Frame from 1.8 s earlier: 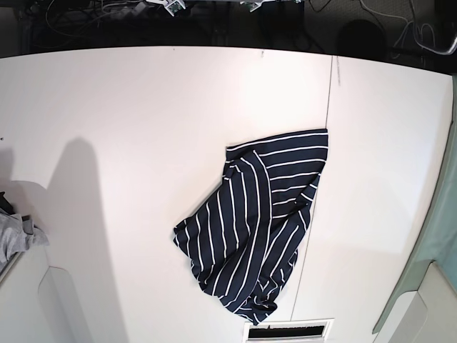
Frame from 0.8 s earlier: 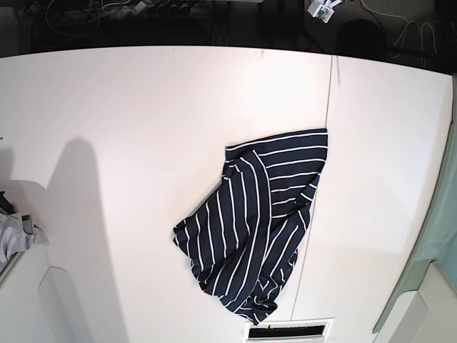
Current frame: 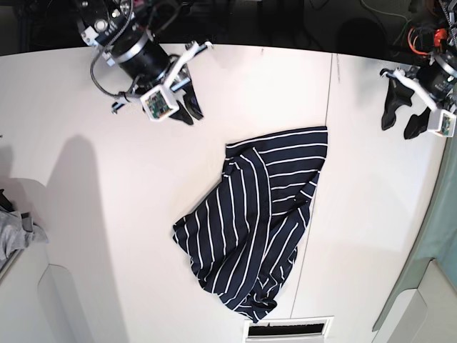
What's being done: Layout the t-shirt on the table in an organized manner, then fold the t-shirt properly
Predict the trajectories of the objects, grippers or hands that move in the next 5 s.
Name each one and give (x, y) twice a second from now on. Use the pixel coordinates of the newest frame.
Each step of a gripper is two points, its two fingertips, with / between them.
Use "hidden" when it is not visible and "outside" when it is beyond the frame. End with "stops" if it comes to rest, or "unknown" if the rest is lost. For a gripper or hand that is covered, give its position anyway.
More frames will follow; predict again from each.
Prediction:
navy striped t-shirt: (255, 222) (255, 222) (255, 222) (255, 222) (255, 221) (257, 221) (263, 220) (260, 219) (257, 218) (271, 215) (249, 207)
robot's left gripper: (398, 143)/(374, 133) (341, 167)/(321, 162) (316, 160)/(311, 159) (319, 164)/(318, 164) (319, 163)/(318, 162) (319, 160)/(318, 160) (333, 163)/(332, 162) (332, 162)/(331, 162) (332, 160)/(331, 159) (336, 155)/(335, 154) (429, 200)/(428, 200)
robot's right gripper: (211, 124)/(202, 129) (261, 183)/(238, 197) (262, 188)/(258, 190) (249, 219)/(249, 219) (262, 174)/(237, 189) (255, 206)/(253, 207) (228, 250)/(223, 252) (199, 247)/(173, 248) (243, 223)/(219, 228) (231, 249)/(230, 249) (72, 279)/(71, 279)

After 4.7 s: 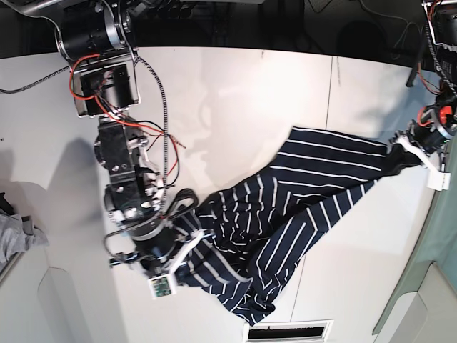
navy striped t-shirt: (281, 215) (227, 201) (225, 175) (224, 164) (223, 165) (223, 165) (221, 169) (220, 173) (214, 161) (212, 159) (210, 157)
robot's left gripper: (379, 175)/(378, 175) (414, 181)/(413, 181) (387, 129)/(379, 127) (351, 192)/(336, 184) (273, 207)/(255, 198) (273, 208)/(258, 202) (249, 202)/(248, 202) (327, 243)/(326, 243) (340, 212)/(339, 211) (365, 197)/(352, 196) (354, 172)/(341, 173)
robot's right gripper: (186, 285)/(185, 285) (35, 229)/(35, 228) (55, 186)/(32, 175) (128, 229)/(102, 225) (154, 204)/(129, 204) (154, 202)/(129, 201) (149, 201)/(133, 201) (95, 222)/(93, 221) (79, 195)/(58, 186) (57, 174)/(37, 163) (58, 107)/(40, 95)

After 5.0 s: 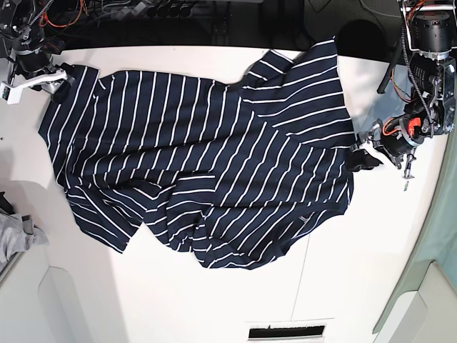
navy striped t-shirt: (210, 157) (210, 155) (214, 164) (213, 173) (213, 181) (201, 184) (196, 184) (196, 184) (196, 184) (191, 183) (234, 162)
robot's left gripper: (354, 172)/(341, 173) (352, 167)/(336, 168) (317, 175)/(316, 175) (383, 231)/(382, 231) (420, 280)/(419, 280) (308, 291)/(292, 289) (336, 230)/(322, 228) (348, 167)/(335, 166) (307, 151)/(299, 150) (328, 190)/(327, 190) (394, 230)/(392, 229)
robot's right gripper: (58, 107)/(40, 95) (88, 110)/(69, 101) (121, 116)/(120, 116) (84, 139)/(82, 139) (9, 194)/(8, 194) (50, 233)/(28, 223) (56, 183)/(36, 172) (35, 157)/(16, 146) (69, 153)/(48, 147) (46, 152)/(45, 152) outside

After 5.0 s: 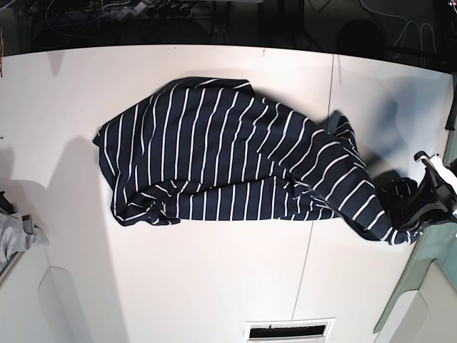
navy striped t-shirt: (234, 162) (235, 159) (233, 161) (216, 178) (207, 180) (208, 177) (210, 177) (210, 178) (212, 176) (224, 158) (227, 153)
robot's left gripper: (394, 230)/(392, 229) (356, 213)/(355, 212) (357, 211)/(356, 210) (402, 231)/(400, 230) (353, 201)/(351, 200) (367, 210)/(356, 207) (336, 147)/(320, 145) (302, 150)/(283, 146) (330, 177)/(329, 176) (342, 128)/(327, 117) (373, 160)/(353, 147)
robot's right gripper: outside (90, 148)/(72, 147) (116, 146)/(115, 146) (26, 202)/(26, 202) (38, 193)/(37, 193) (54, 193)/(40, 187) (51, 194)/(38, 187) (52, 194)/(39, 187) (52, 193)/(39, 186) (52, 194)/(39, 187) (45, 214)/(32, 207)

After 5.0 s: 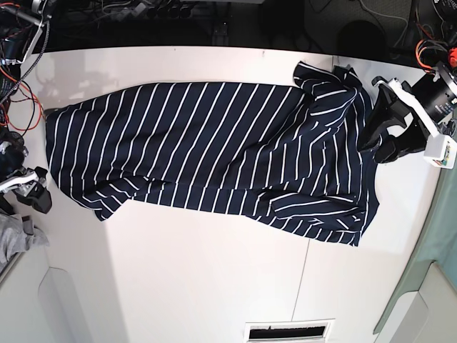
navy striped t-shirt: (227, 153) (227, 153) (230, 150) (216, 153) (214, 152) (214, 152) (216, 154) (219, 165) (206, 172) (201, 174) (201, 174)
robot's left gripper: (373, 160)/(353, 147) (324, 138)/(308, 131) (337, 122)/(320, 116) (352, 177)/(335, 173) (337, 213)/(323, 208) (305, 156)/(292, 150) (317, 139)/(301, 133) (338, 213)/(323, 210) (299, 205)/(285, 198) (338, 158)/(324, 151) (330, 97)/(317, 90)
robot's right gripper: (45, 214)/(32, 207) (104, 215)/(86, 214) (105, 209)/(103, 210) (67, 169)/(65, 168) (83, 209)/(69, 205) (228, 223)/(212, 229) (229, 215)/(228, 215) (101, 246)/(101, 246) (90, 227)/(74, 220) (79, 183)/(61, 178) (98, 146)/(79, 144)

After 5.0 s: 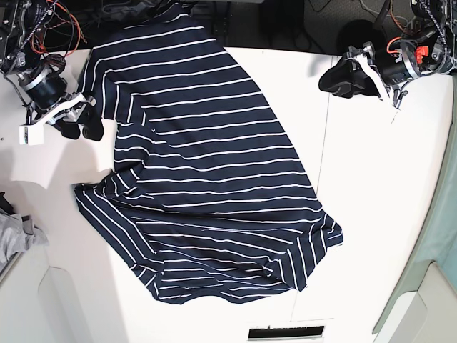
navy striped t-shirt: (201, 174) (202, 174) (187, 172) (160, 173) (160, 173) (161, 170) (162, 166) (163, 163) stops
robot's left gripper: (330, 97)/(317, 90) (311, 88)/(297, 82) (311, 83)/(297, 77) (261, 63)/(246, 53) (222, 109)/(202, 101) (216, 118)/(195, 113) (240, 148)/(239, 148) (109, 129)/(107, 126) (131, 152)/(110, 129) (199, 106)/(176, 87) (179, 104)/(158, 85)
robot's right gripper: (98, 146)/(79, 144) (136, 122)/(120, 129) (55, 165)/(54, 165) (59, 156)/(38, 154) (112, 140)/(87, 142) (97, 142)/(72, 144) (78, 145)/(77, 145) stops

